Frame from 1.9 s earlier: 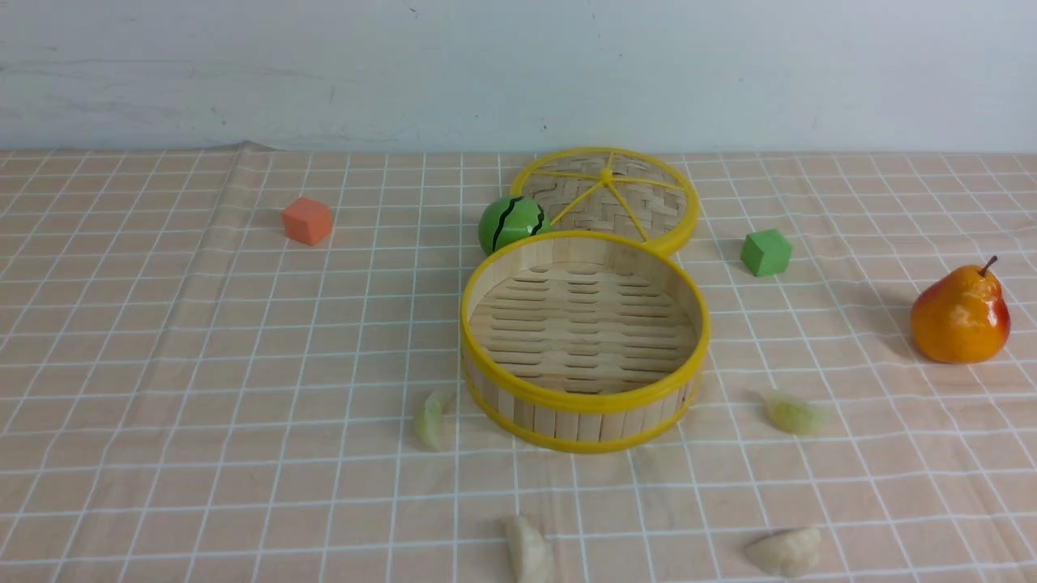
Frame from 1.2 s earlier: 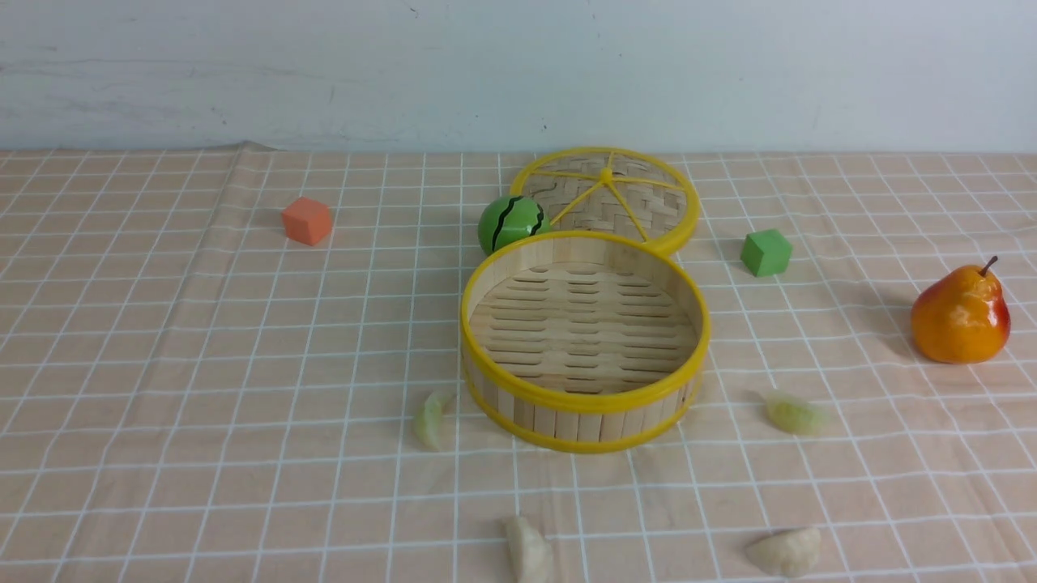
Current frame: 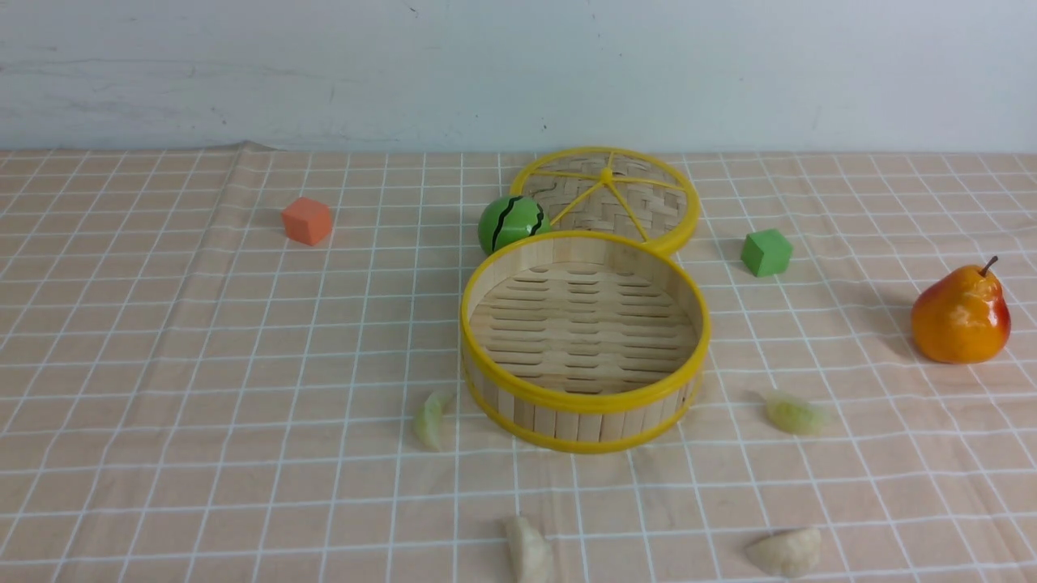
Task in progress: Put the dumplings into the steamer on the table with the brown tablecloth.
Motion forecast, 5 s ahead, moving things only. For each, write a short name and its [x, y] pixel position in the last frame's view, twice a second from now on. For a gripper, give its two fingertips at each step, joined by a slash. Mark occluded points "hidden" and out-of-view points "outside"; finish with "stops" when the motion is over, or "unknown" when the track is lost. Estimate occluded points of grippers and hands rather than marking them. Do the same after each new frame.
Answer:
green dumpling: [429, 421] [429, 421] [429, 421] [429, 421] [429, 421] [429, 421] hidden hidden hidden [602, 308] [603, 308]
robot's left gripper: outside outside/[69, 581] [32, 541]/[26, 515] [45, 537]/[45, 537] [256, 437]/[276, 442] [384, 408]/[455, 422] [418, 427]/[438, 429] [558, 301]/[581, 304] [595, 321]/[621, 322] [537, 183]/[614, 187] [397, 333]/[481, 357]
robot's right gripper: outside outside outside outside outside outside outside outside outside outside [968, 531]/[976, 524]

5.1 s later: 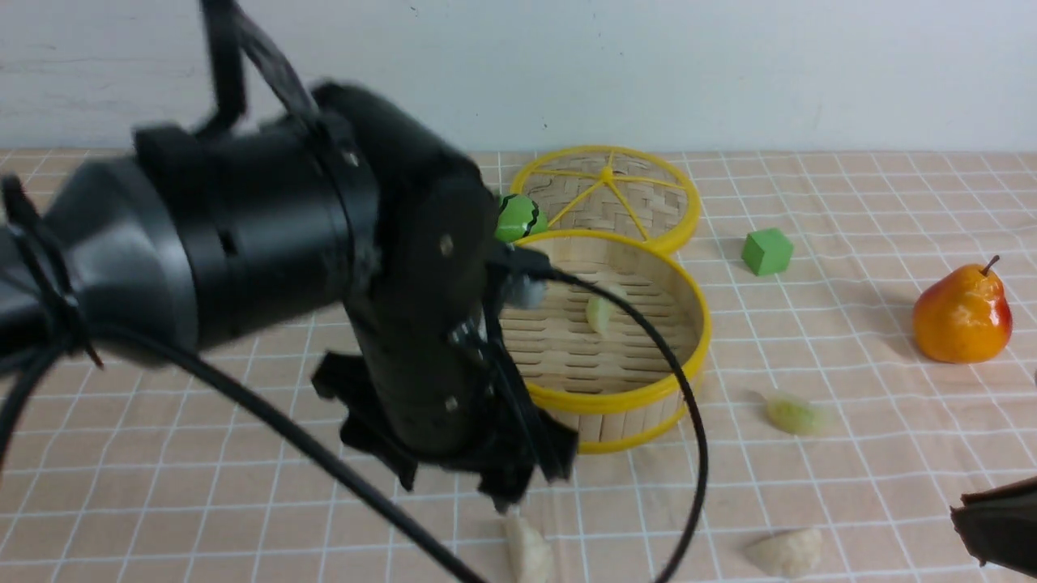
white dumpling: [528, 551] [525, 555] hidden [509, 309] [517, 314] stops
white dumpling: [786, 552] [786, 552] [786, 552] [786, 552] [786, 552] [786, 552] [786, 552] [755, 506] [708, 438] [661, 369] [584, 347]
robot's left gripper: [418, 463]/[501, 492] [503, 551]/[567, 564] [524, 477]/[557, 488] [521, 306]/[550, 309] [507, 312]/[546, 315] [457, 127]/[513, 131] [398, 55]/[398, 55] [290, 294]/[290, 294] [272, 308]/[272, 309] [178, 389]/[178, 389] [97, 539]/[97, 539]
robot's right gripper: [964, 531]/[973, 522] [973, 568]/[984, 558] outside/[1002, 581] outside outside [988, 545]/[1018, 534] [811, 519]/[839, 502] [783, 563]/[804, 505] [786, 567]/[795, 537] [648, 379]/[671, 360] [543, 347]/[568, 336]

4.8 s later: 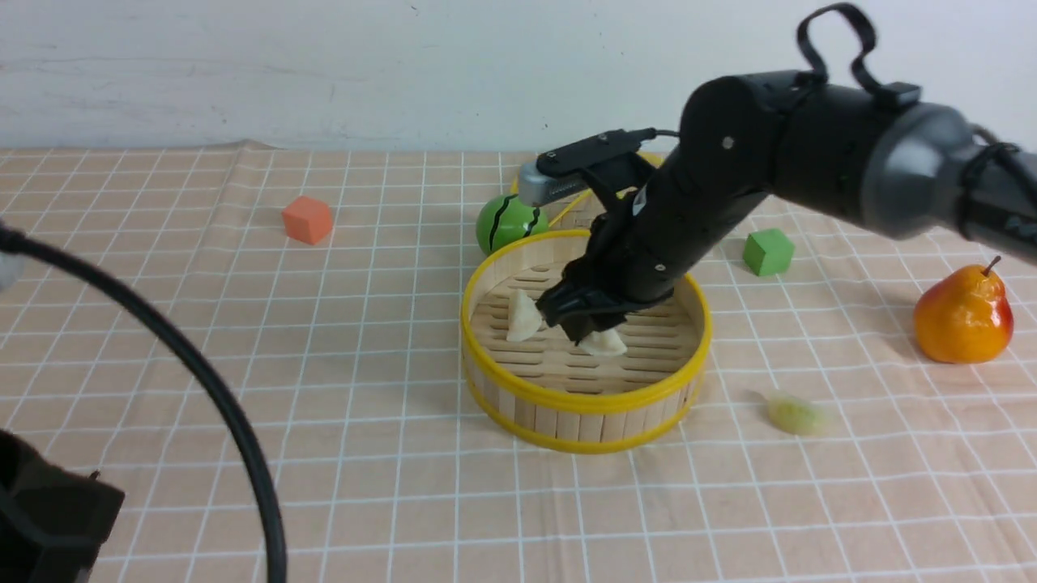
white dumpling: [599, 337] [567, 358] stops
green dumpling: [794, 415] [794, 415] [794, 415] [794, 415] [728, 301] [634, 343] [614, 348] stops
robot's left gripper: [104, 504]/[104, 505] [94, 534]/[94, 534] [96, 502]/[96, 502] [119, 496]/[119, 496] [116, 477]/[116, 477] [127, 441]/[129, 442] [90, 554]/[93, 555] outside outside stops
robot's right gripper: [569, 330]/[595, 318] [539, 366]/[581, 344] [762, 350]/[804, 316] [774, 436]/[799, 401] [704, 313]/[720, 297] [592, 356]/[612, 341] [601, 298]/[640, 273] [609, 88]/[609, 88] [743, 109]/[744, 109] [832, 119]/[834, 116] [828, 121]/[831, 118]

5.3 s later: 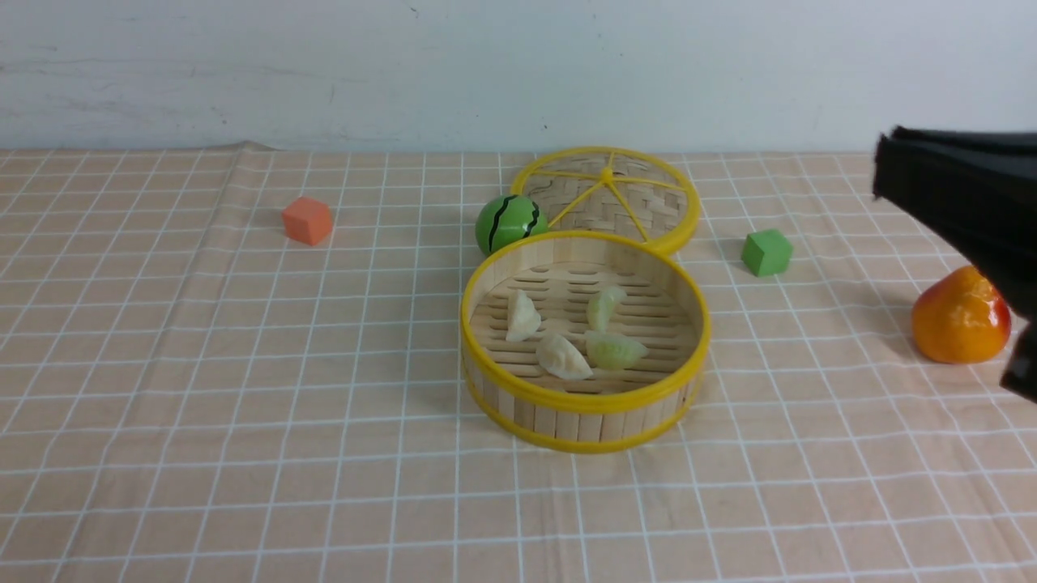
robot's right gripper: [876, 162]/[879, 160] outside outside outside outside outside stops

